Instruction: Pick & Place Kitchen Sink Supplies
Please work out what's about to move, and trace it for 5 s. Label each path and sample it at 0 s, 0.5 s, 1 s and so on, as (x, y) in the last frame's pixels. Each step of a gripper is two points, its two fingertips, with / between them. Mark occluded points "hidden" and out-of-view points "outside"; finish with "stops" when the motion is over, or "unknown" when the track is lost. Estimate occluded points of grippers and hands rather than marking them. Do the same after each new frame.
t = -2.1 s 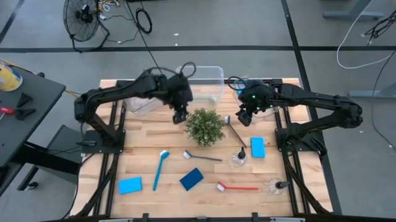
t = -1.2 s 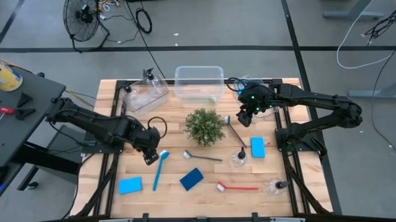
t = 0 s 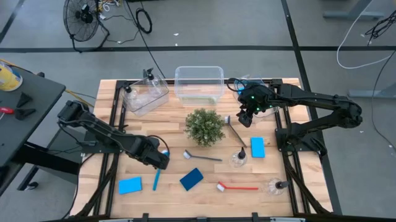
blue dish brush: (160, 169) (160, 169) (160, 169) (161, 169) (161, 169) (162, 160) (165, 139) (171, 114) (175, 94) (176, 76) (183, 67)
robot's left gripper: (151, 160)/(158, 163) (154, 162)/(161, 165) (157, 162)/(164, 164) (159, 163)/(164, 164) (162, 164)/(163, 164) (161, 155)/(162, 156) (170, 135)/(171, 136) (176, 108)/(177, 108) (175, 89)/(176, 90) (180, 70)/(180, 71) (186, 62)/(187, 62)
robot's right gripper: (237, 115)/(240, 108) (237, 115)/(240, 108) (237, 115)/(240, 108) (237, 115)/(240, 108) (236, 115)/(239, 108) (235, 115)/(239, 107) (234, 114)/(237, 106) (232, 113)/(235, 105) (230, 111)/(233, 104) stops

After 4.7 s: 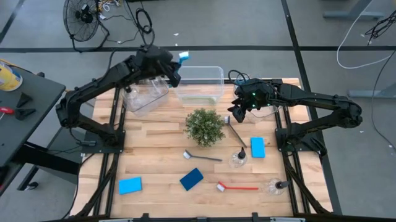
blue dish brush: (176, 69) (187, 66) (191, 70) (191, 68) (197, 79) (204, 90) stops
robot's left gripper: (180, 65)/(181, 66) (190, 63)/(191, 63) (196, 67)/(196, 69) (197, 65)/(198, 67) (196, 62)/(197, 67) (195, 61)/(198, 68) (191, 62)/(195, 70) (189, 82)/(191, 91) (184, 112)/(183, 122) (159, 135)/(156, 143) (152, 146)/(150, 155)

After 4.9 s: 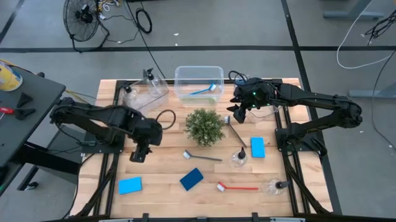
light blue sponge: (130, 186) (130, 186) (130, 186) (130, 186) (131, 187) (132, 189) (134, 189) (139, 181) (146, 175) stops
robot's left gripper: (154, 144)/(151, 152) (140, 166)/(139, 174) (136, 175)/(136, 183) (132, 176)/(133, 184) (132, 179)/(133, 184) (132, 183)/(132, 183) (135, 183)/(135, 183) (141, 173)/(141, 173) (146, 168)/(146, 168) (148, 163)/(148, 164) (148, 163)/(148, 167)

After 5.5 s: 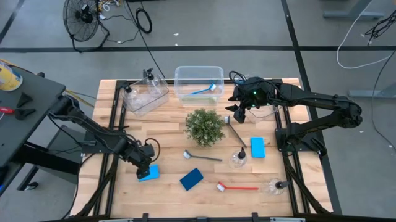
light blue sponge: (148, 173) (147, 174) (146, 176) (150, 172) (160, 163) (170, 153) (177, 134) (183, 108) (189, 93) (192, 91) (192, 87)
robot's left gripper: (145, 159)/(149, 169) (144, 164)/(146, 174) (143, 171)/(143, 174) (143, 173)/(143, 173) (151, 173)/(151, 173) (166, 156)/(166, 156) (175, 128)/(175, 128) (179, 104)/(179, 104) (184, 87)/(184, 87) (189, 87)/(189, 87) (186, 83)/(186, 83)
robot's right gripper: (226, 108)/(228, 100) (226, 108)/(228, 100) (226, 108)/(228, 100) (226, 108)/(228, 100) (224, 107)/(227, 99) (221, 103)/(224, 96) (220, 105)/(223, 97) (218, 102)/(221, 95) (216, 90)/(220, 85) (203, 92)/(209, 85) (199, 87)/(206, 79)

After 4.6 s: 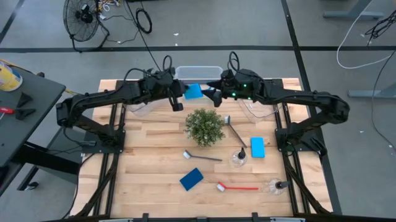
light blue sponge: (192, 91) (192, 86) (193, 83) (193, 83) (194, 82) (204, 80) (216, 78) (250, 83) (255, 101) (256, 105) (257, 108)
robot's left gripper: (188, 87)/(188, 87) (186, 82)/(186, 82) (188, 79)/(188, 79) (188, 79)/(188, 79) (188, 78)/(188, 79) (184, 73)/(188, 81) (179, 70)/(184, 78) (178, 81)/(183, 89) stops
robot's right gripper: (201, 91)/(207, 84) (198, 88)/(205, 79) (197, 87)/(204, 79) (197, 86)/(201, 81) (198, 85)/(199, 84) (200, 85)/(201, 85) (222, 79)/(222, 79) (253, 86)/(253, 86) (257, 93)/(261, 91) (254, 112)/(260, 105) (259, 123)/(263, 115)

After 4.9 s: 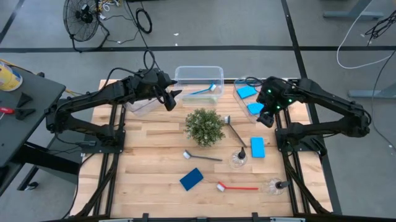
robot's right gripper: (257, 121)/(261, 113) (262, 129)/(265, 120) (260, 146)/(262, 137) (259, 154)/(260, 145) (260, 158)/(260, 148) (257, 165)/(257, 154) (255, 165)/(255, 155) (243, 157)/(244, 147) (236, 159)/(237, 149) (235, 160)/(236, 153) (235, 147)/(236, 143)

